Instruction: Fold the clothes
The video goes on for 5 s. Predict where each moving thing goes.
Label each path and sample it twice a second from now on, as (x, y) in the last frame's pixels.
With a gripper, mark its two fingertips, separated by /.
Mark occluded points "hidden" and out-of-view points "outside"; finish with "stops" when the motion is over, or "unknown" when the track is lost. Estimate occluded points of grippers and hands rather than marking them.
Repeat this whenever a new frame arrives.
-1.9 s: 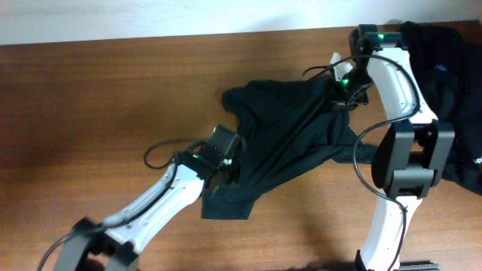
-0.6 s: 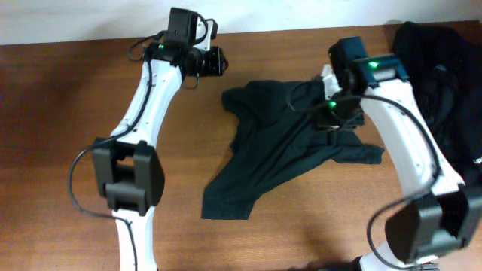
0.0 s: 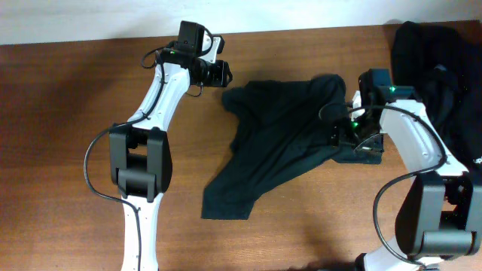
dark green T-shirt: (279, 139) (279, 139) (280, 139) (281, 139) (281, 139) (281, 139) (276, 136) (267, 130) stops
robot's left gripper: (218, 75)/(231, 75) (218, 75)/(231, 75) (216, 75)/(233, 76) (217, 77)/(233, 78) (219, 92)/(235, 93) (227, 97)/(238, 98) (217, 92)/(217, 92) (190, 81)/(203, 82) (177, 68)/(200, 67) (205, 109)/(205, 109) (213, 123)/(213, 123)
robot's right gripper: (333, 144)/(359, 149) (329, 143)/(354, 148) (333, 152)/(346, 156) stops

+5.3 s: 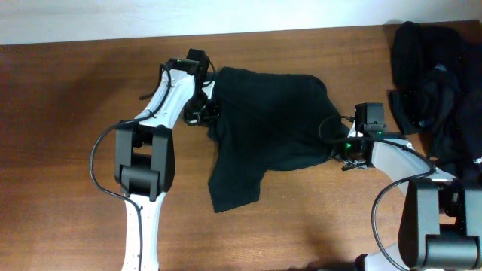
robot's left gripper: (215, 124)/(215, 124) (209, 130)/(209, 130) (170, 126)/(170, 126) (185, 112)/(185, 112) (239, 146)/(239, 146) (255, 153)/(255, 153) (241, 169)/(241, 169) (247, 177)/(247, 177) (250, 191)/(250, 191) (244, 193)/(244, 193) (236, 182)/(238, 182)
robot's right gripper: (332, 151)/(346, 157) (332, 151)/(346, 157) (332, 151)/(346, 157) (327, 149)/(347, 157) (322, 154)/(350, 165) (329, 142)/(363, 151) (345, 134)/(379, 144) (345, 139)/(378, 149) (342, 147)/(375, 158) (341, 150)/(374, 160) (339, 148)/(371, 160)

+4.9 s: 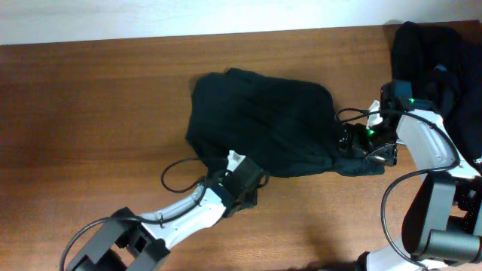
dark green T-shirt: (264, 133) (264, 133) (264, 133) (264, 133) (264, 133) (264, 133) (264, 133) (267, 135) (270, 138) (273, 142) (273, 143)
robot's right gripper: (339, 148)/(371, 160) (342, 151)/(368, 162) (347, 152)/(361, 161) (347, 149)/(356, 156) (357, 156)/(367, 166) (348, 158)/(356, 169) (350, 163)/(352, 165) (353, 169)/(353, 169) (359, 173)/(359, 173) (347, 192)/(357, 201) (346, 164)/(377, 184)

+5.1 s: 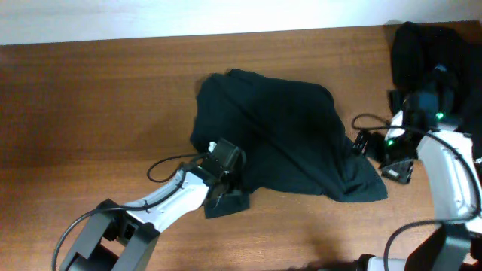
dark green T-shirt: (273, 143) (259, 149) (255, 151) (255, 151) (255, 151) (255, 151) (255, 151) (247, 148) (241, 146) (237, 145) (237, 145)
robot's left gripper: (229, 183)/(230, 183) (186, 193)/(189, 192) (183, 125)/(191, 124) (195, 86)/(200, 87) (219, 71)/(224, 71) (213, 82)/(216, 82) (209, 84)/(213, 85) (200, 90)/(203, 90) (167, 90)/(178, 89) (188, 95)/(204, 95) (201, 115)/(215, 113)
robot's right gripper: (350, 153)/(383, 172) (352, 148)/(386, 163) (351, 145)/(384, 159) (346, 136)/(377, 149) (324, 130)/(351, 141) (307, 122)/(336, 128) (308, 123)/(337, 129) (310, 123)/(339, 129) (311, 123)/(340, 130) (310, 124)/(340, 129) (315, 69)/(344, 67)

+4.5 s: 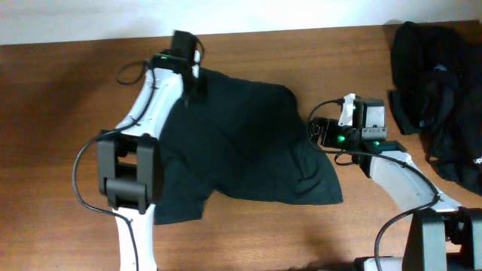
dark green T-shirt: (237, 145) (237, 145) (237, 145) (237, 145) (237, 145) (237, 145) (238, 144) (241, 141) (245, 138) (248, 135) (251, 132)
robot's left gripper: (188, 95)/(204, 95) (201, 115)/(215, 113) (203, 110)/(218, 107) stops
robot's right gripper: (310, 124)/(340, 129) (315, 69)/(344, 67) (312, 87)/(327, 84) (295, 90)/(309, 83) (294, 100)/(307, 93) (293, 93)/(306, 87) (290, 96)/(303, 91) (296, 97)/(297, 97) (314, 82)/(314, 82) (319, 73)/(319, 72) (319, 64)/(348, 50)

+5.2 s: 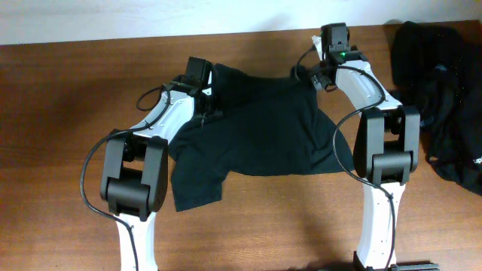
robot's right gripper: (323, 77)/(352, 63) (325, 53)/(358, 47) (334, 78)/(361, 77) (332, 106)/(333, 106) (321, 113)/(321, 113) (318, 118)/(318, 118) (349, 125)/(349, 125) (355, 121)/(355, 121) (354, 52)/(354, 52) (319, 61)/(333, 61) (310, 72)/(328, 72)

